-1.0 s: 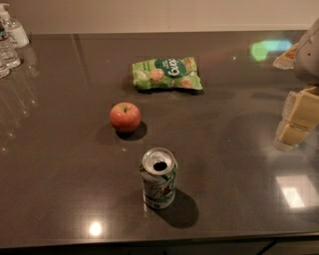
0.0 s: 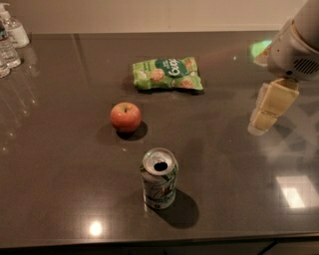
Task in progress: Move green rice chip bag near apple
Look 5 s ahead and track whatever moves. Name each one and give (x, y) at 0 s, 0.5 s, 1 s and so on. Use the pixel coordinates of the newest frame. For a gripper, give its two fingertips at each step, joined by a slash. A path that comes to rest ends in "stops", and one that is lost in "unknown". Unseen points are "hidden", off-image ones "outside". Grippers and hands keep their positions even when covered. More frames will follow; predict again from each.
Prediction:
robot gripper: (254, 131)/(255, 61) (236, 117)/(241, 54) (218, 103)/(226, 47) (201, 93)/(210, 44) (185, 90)/(195, 45) (173, 89)/(184, 48) (169, 93)/(179, 55) (167, 93)/(176, 63) (167, 91)/(172, 74) (167, 89)/(171, 79) (167, 89)/(171, 79)

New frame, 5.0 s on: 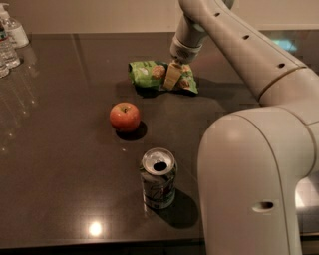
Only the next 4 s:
green rice chip bag: (162, 76) (164, 75) (168, 71) (176, 67) (181, 69) (182, 84) (179, 96) (179, 98) (179, 102)
robot gripper: (167, 89)/(171, 79) (170, 86)/(173, 77) (176, 80)/(179, 72) (186, 76)/(189, 67) (192, 79)/(195, 70) (193, 92)/(196, 82) (190, 103)/(193, 93) (189, 105)/(192, 95) (188, 108)/(191, 90)

